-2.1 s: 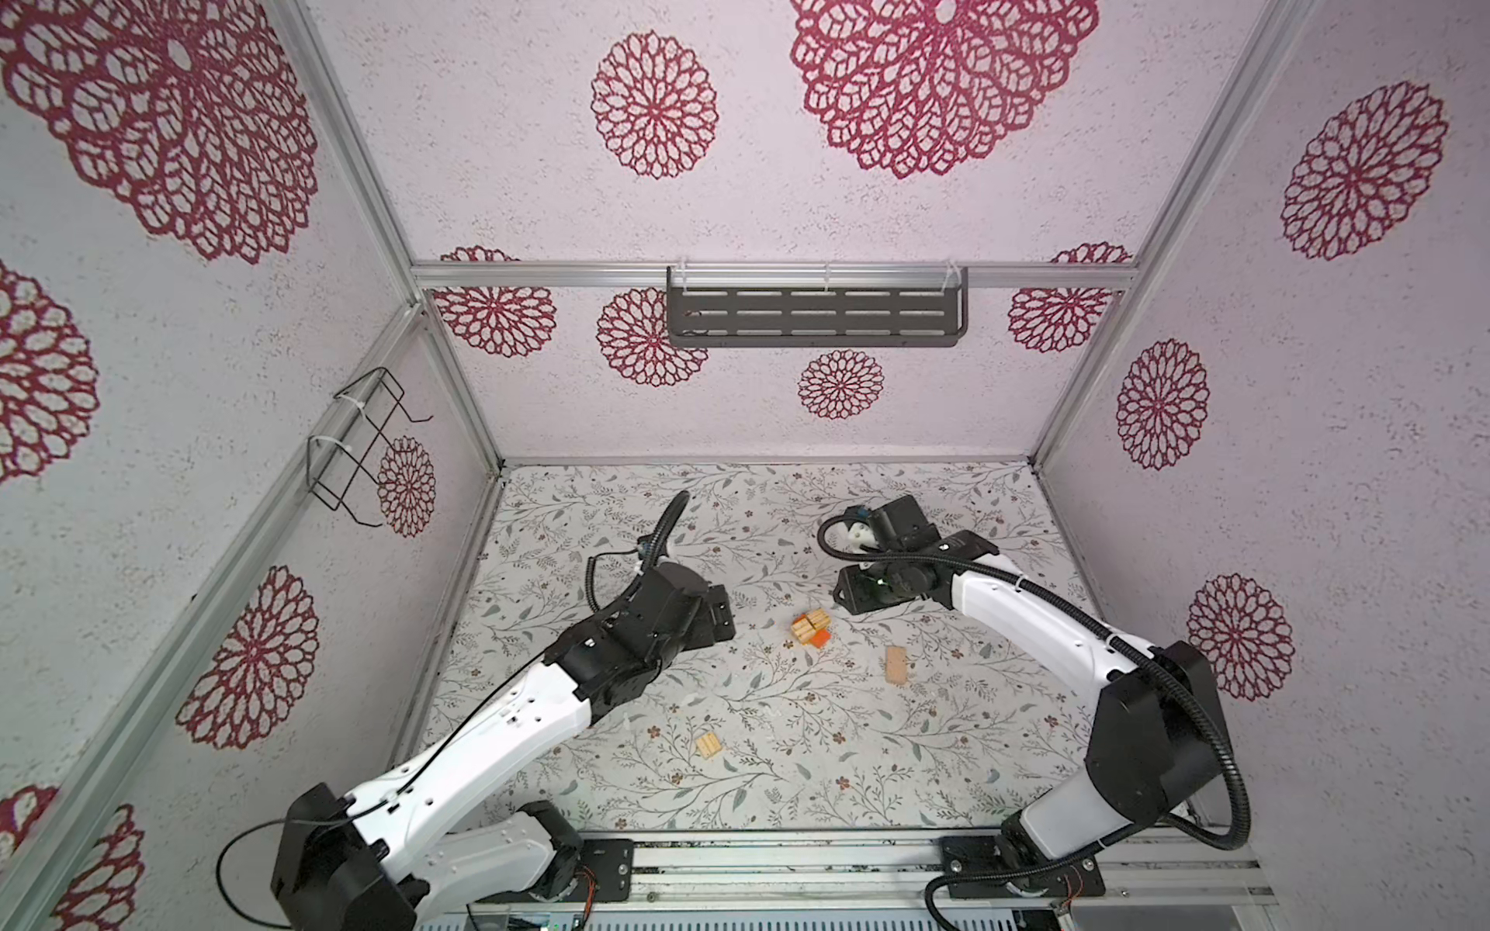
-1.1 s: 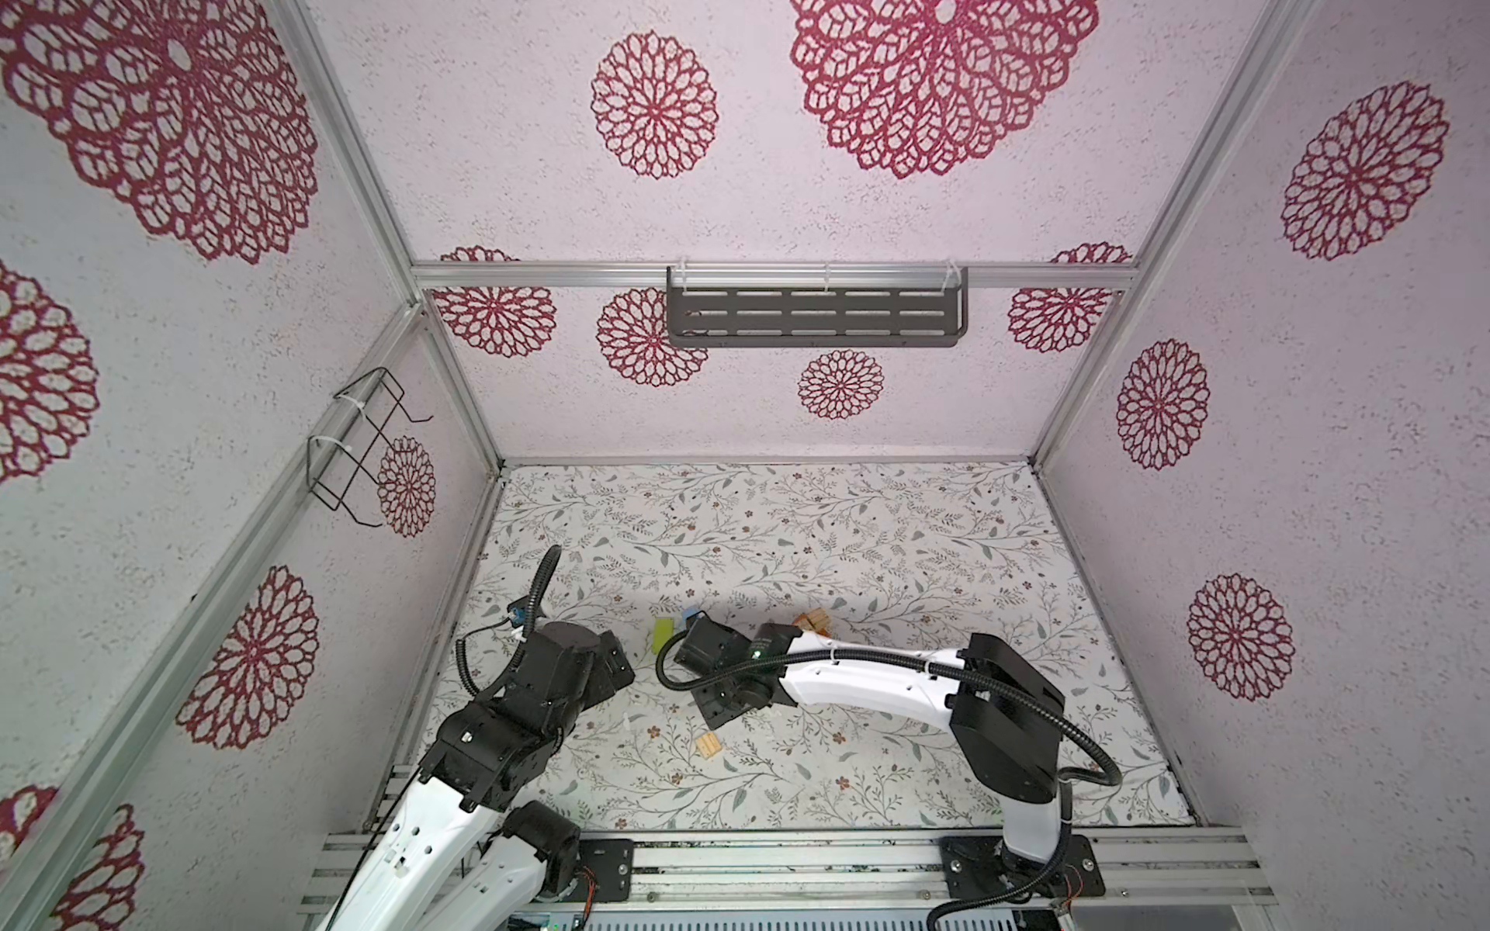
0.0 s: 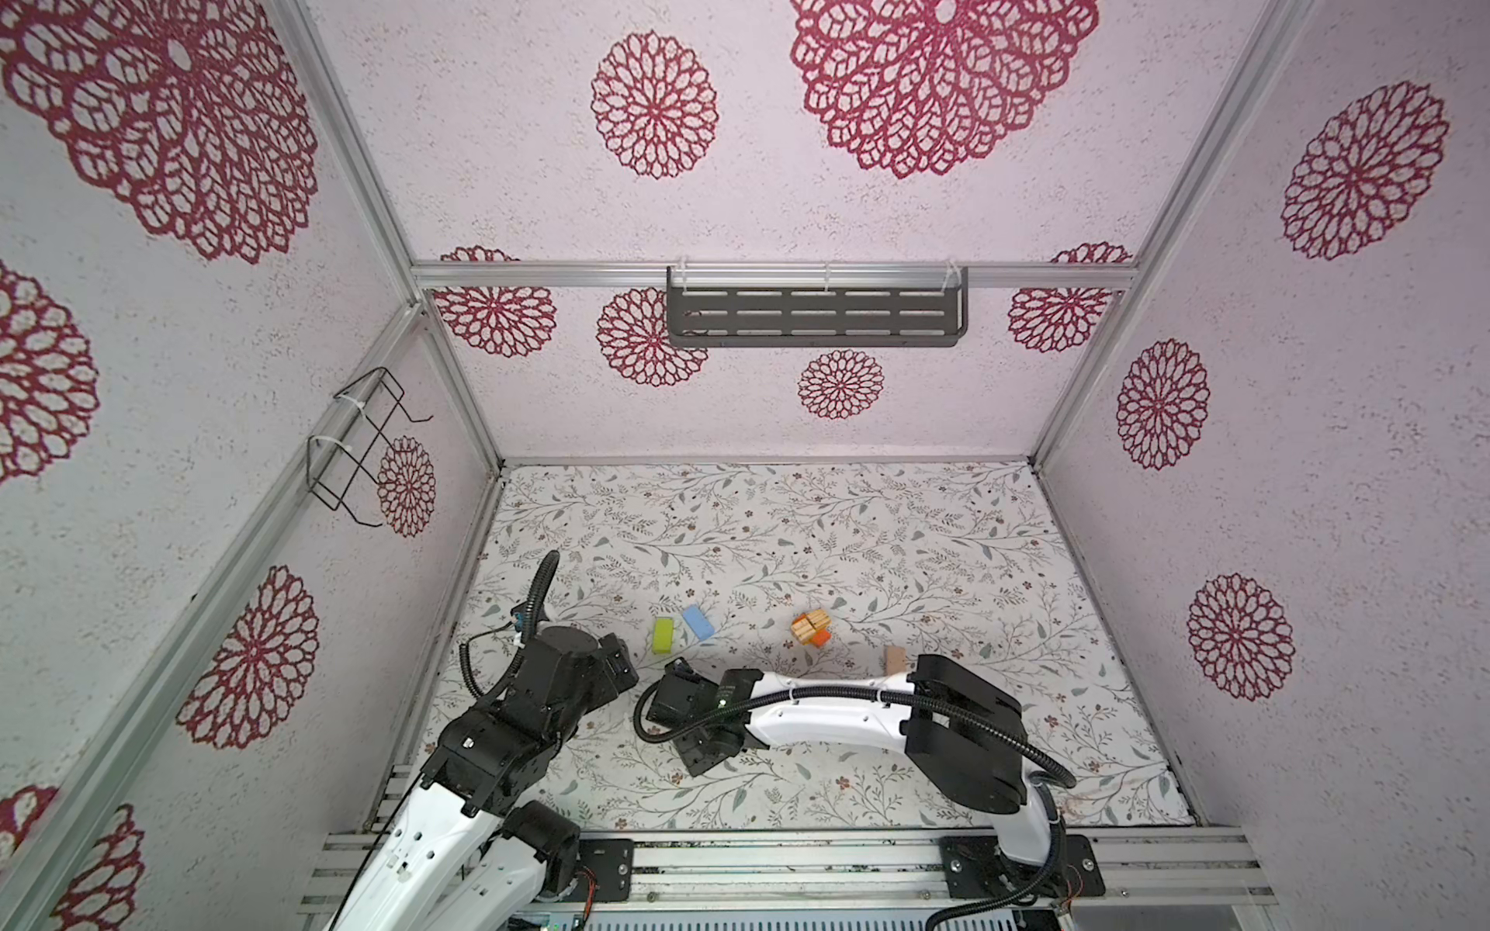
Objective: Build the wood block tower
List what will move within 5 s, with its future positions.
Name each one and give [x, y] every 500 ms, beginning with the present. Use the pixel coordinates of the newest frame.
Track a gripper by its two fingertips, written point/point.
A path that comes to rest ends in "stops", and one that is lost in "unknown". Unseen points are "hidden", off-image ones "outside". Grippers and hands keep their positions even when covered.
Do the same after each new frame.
robot's left gripper: [566, 678]/[625, 647] [571, 676]/[631, 646] [600, 648]/[659, 623] [626, 631]/[682, 611] [637, 625]/[692, 606] [639, 622]/[693, 603] [640, 623]/[694, 603] [640, 622]/[693, 602] [640, 622]/[693, 602] [635, 627]/[688, 608] [629, 634]/[669, 619]
robot's right gripper: [696, 751]/[713, 740] [711, 738]/[727, 728] [768, 644]/[784, 635] [805, 617]/[820, 607] [803, 620]/[817, 611] [803, 618]/[817, 609] [802, 620]/[817, 611] [801, 621]/[817, 611] [799, 622]/[820, 609] [801, 602]/[827, 587] [841, 601]/[879, 589]

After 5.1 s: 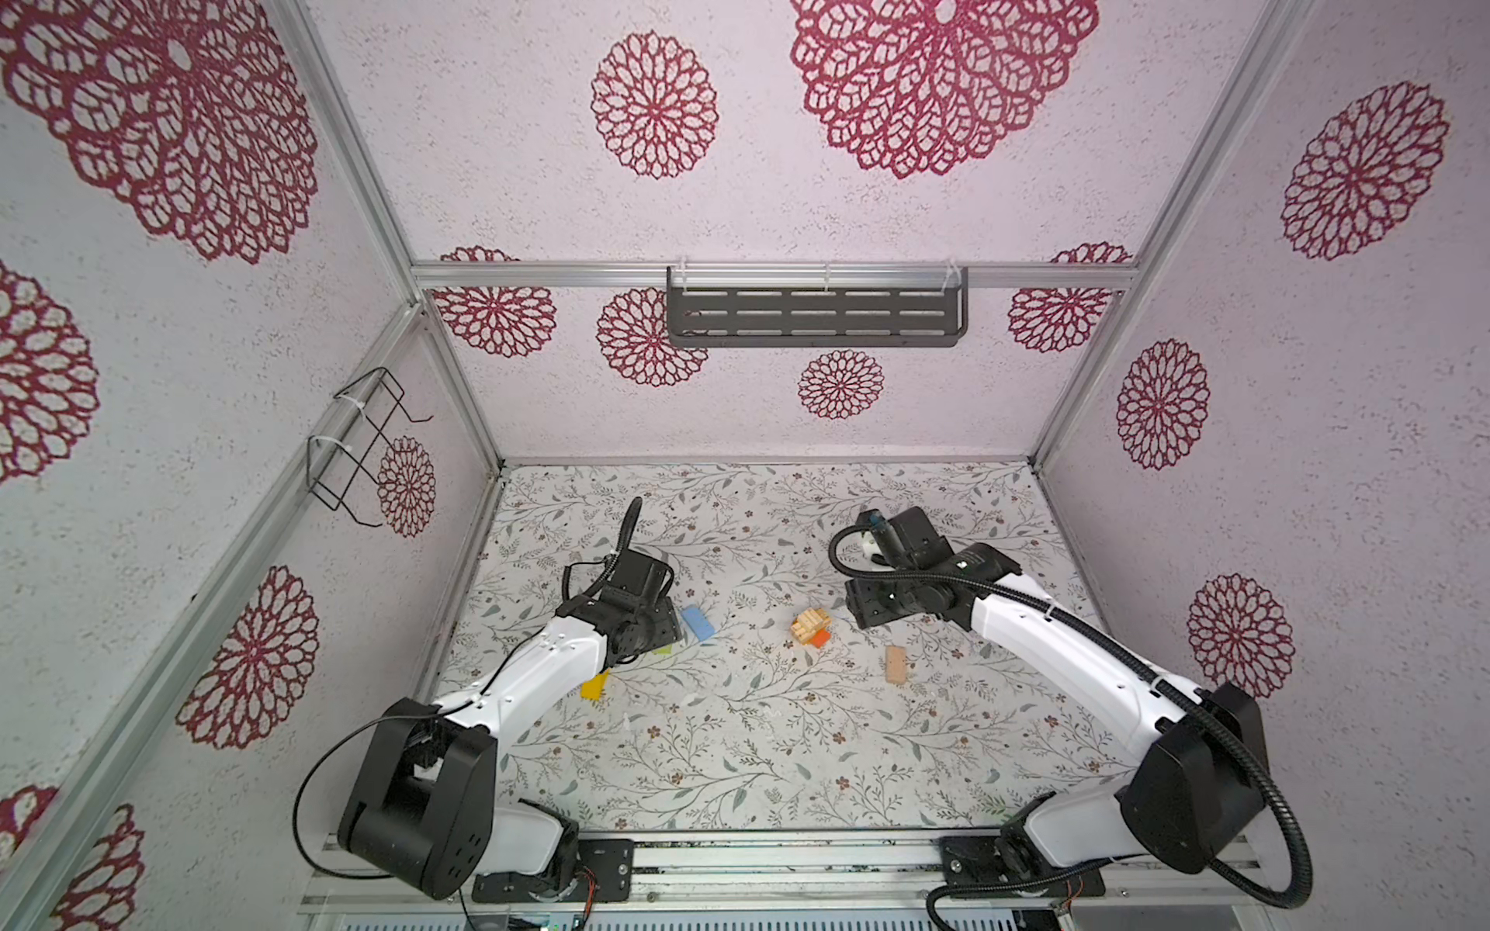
robot's right gripper: [850, 604]/[888, 592] [899, 651]/[932, 652] [889, 661]/[913, 662] [881, 673]/[904, 674] [888, 673]/[906, 672] [875, 615]/[892, 611] [842, 610]/[857, 603] [823, 616]/[836, 607] [812, 620]/[825, 610] stops

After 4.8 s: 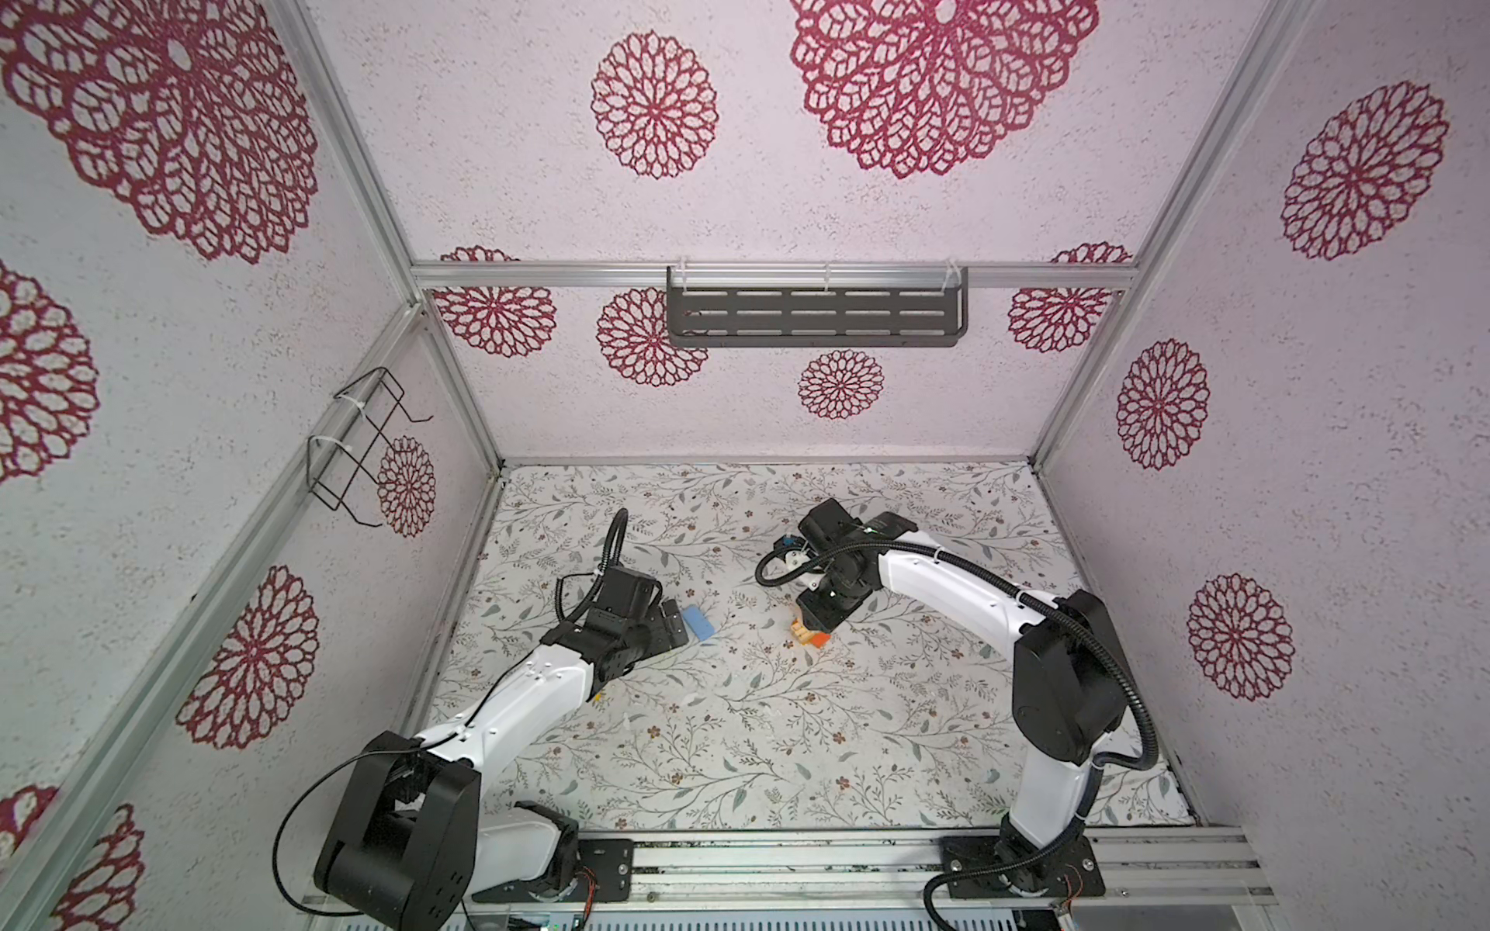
robot's right gripper: [807, 626]/[819, 615] [808, 629]/[819, 618] [808, 629]/[819, 618] [809, 627]/[821, 617] [806, 627]/[819, 616] [804, 629]/[822, 613] [811, 596]/[837, 575] [842, 618]/[874, 599] [858, 616]/[893, 603] stops

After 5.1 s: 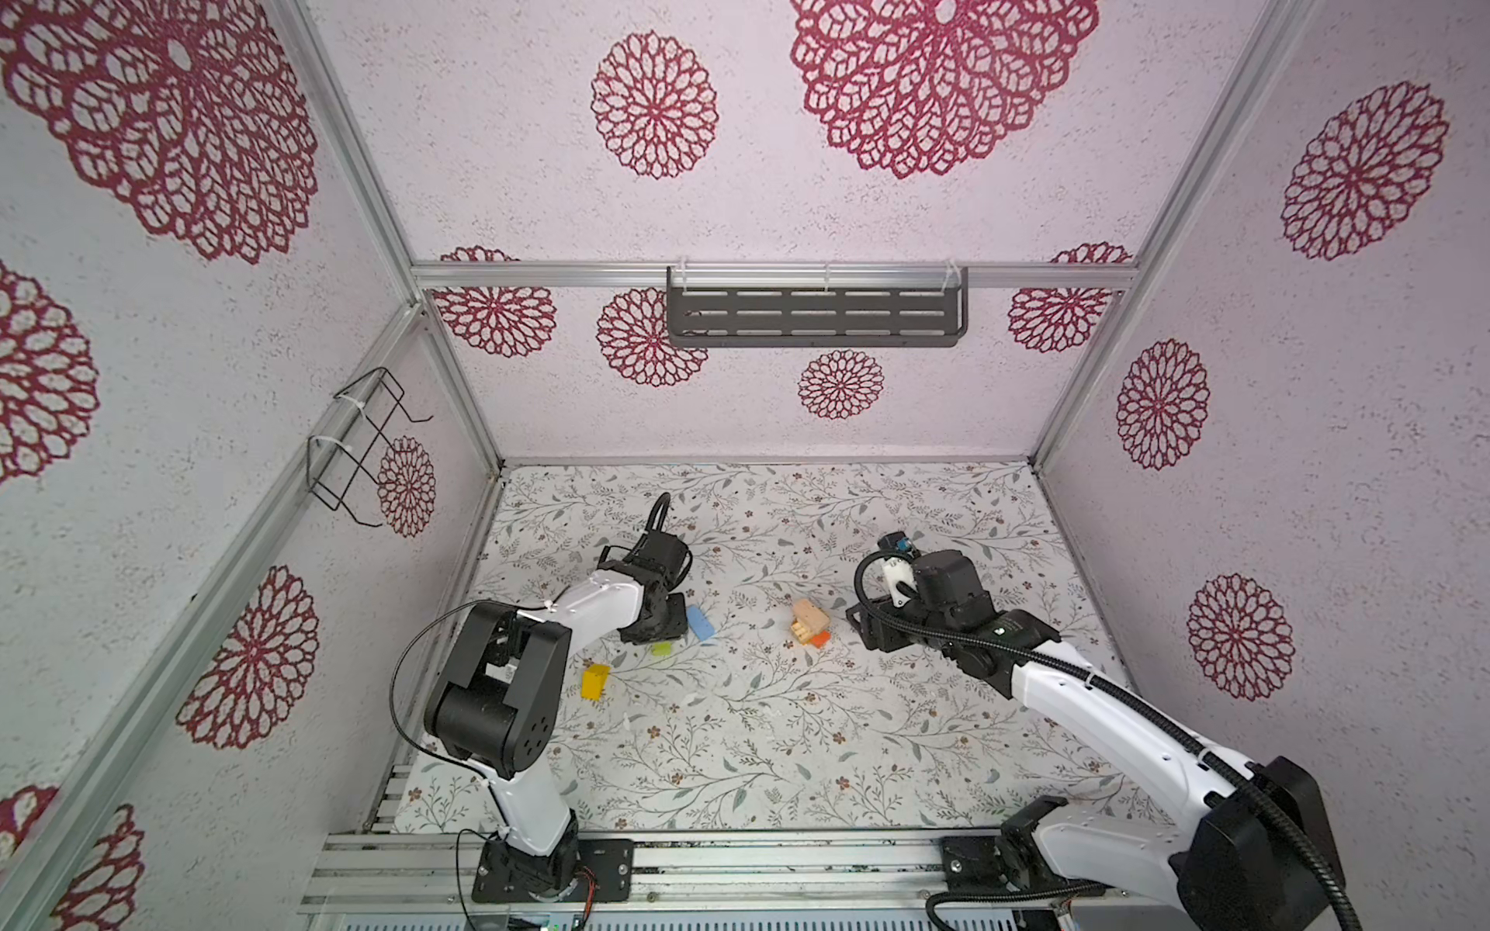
green rectangular block: [661, 633] [710, 616] [759, 600] [800, 588] [810, 598] [810, 610] stops
robot's left gripper: [654, 632]/[672, 630] [700, 572]/[721, 574] [771, 561]/[790, 570] [810, 574]/[826, 586] [817, 586]/[833, 598] [815, 604]/[831, 616] stops
robot's right gripper: [848, 615]/[885, 604] [861, 600]/[908, 602] [900, 589]/[944, 602] stops

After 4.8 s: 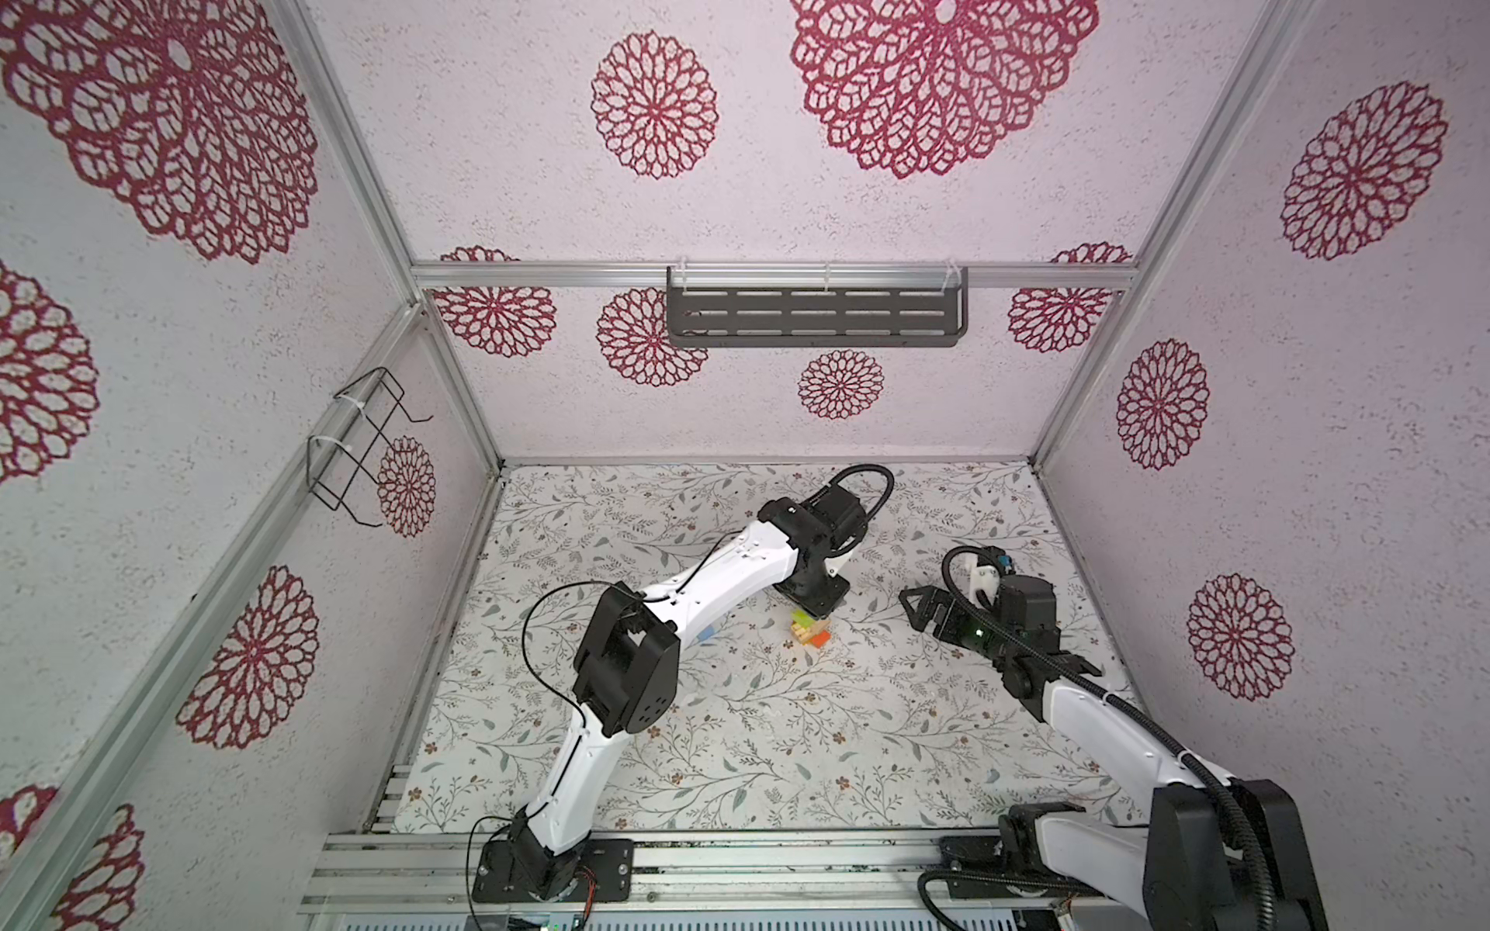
robot's left gripper: [809, 599]/[825, 611] [808, 598]/[827, 612] [802, 592]/[831, 614] [742, 541]/[799, 570] [628, 614]/[692, 608] [594, 655]/[653, 634] [588, 667]/[644, 642] stops
robot's right gripper: [902, 595]/[944, 610] [901, 595]/[943, 609] [901, 596]/[943, 610] [912, 575]/[960, 591] [839, 537]/[885, 536] [739, 550]/[769, 541] [705, 594]/[727, 584] [691, 621]/[713, 610] stops

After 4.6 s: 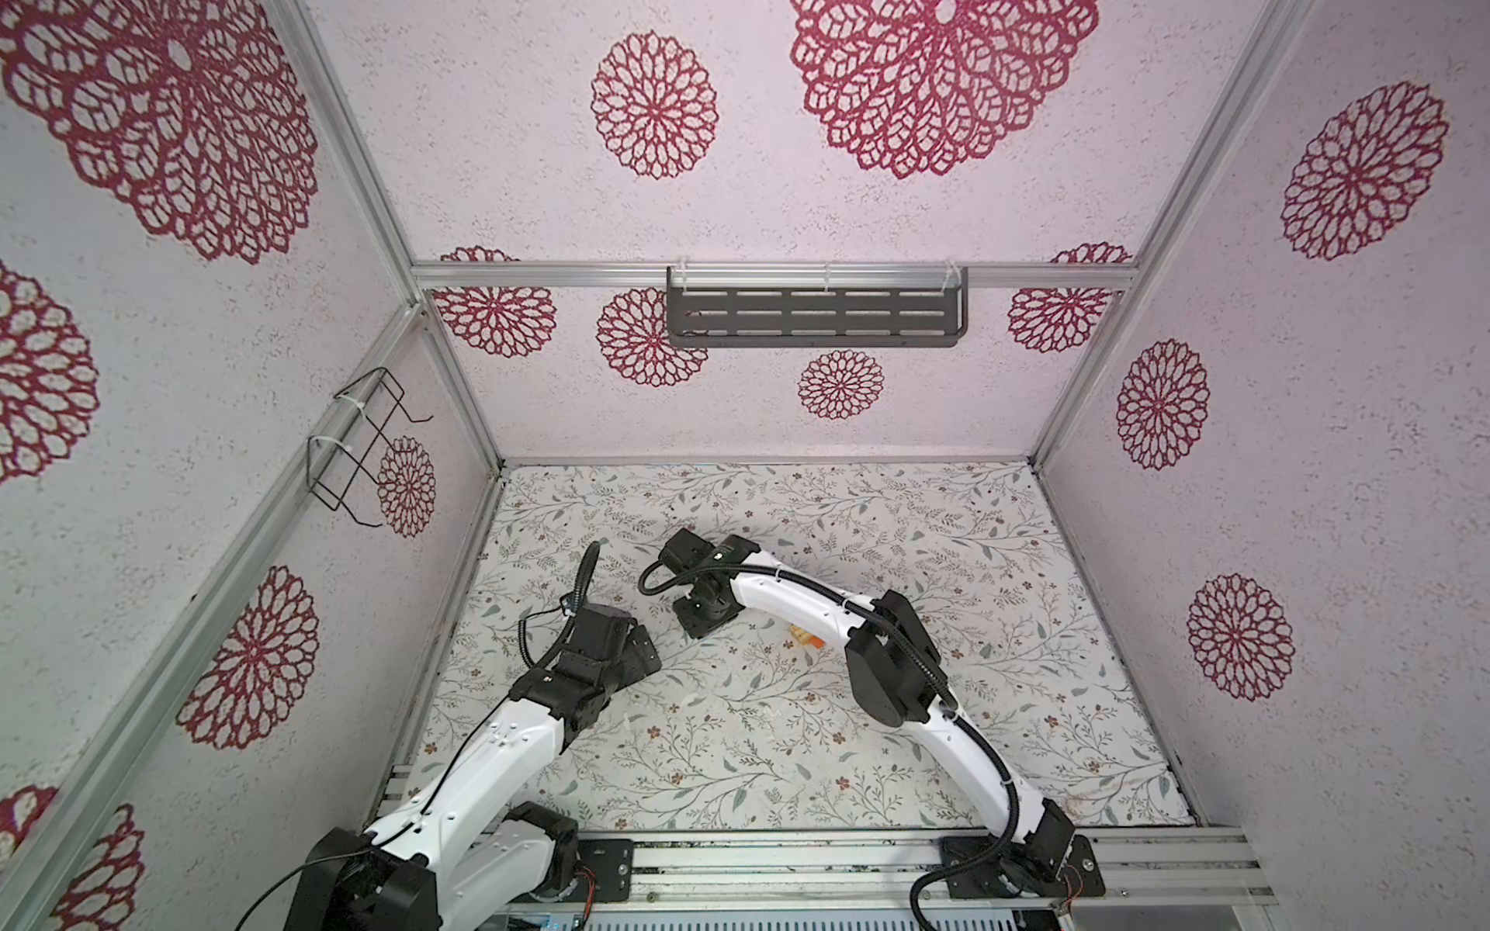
robot's left gripper: [592, 670]/[647, 644] [593, 671]/[648, 644] [607, 652]/[662, 627] [634, 624]/[691, 604] stops
robot's right gripper: [693, 627]/[708, 619] [700, 624]/[714, 616] [719, 574]/[734, 565] [788, 605]/[802, 595] [808, 611]/[822, 601] stops

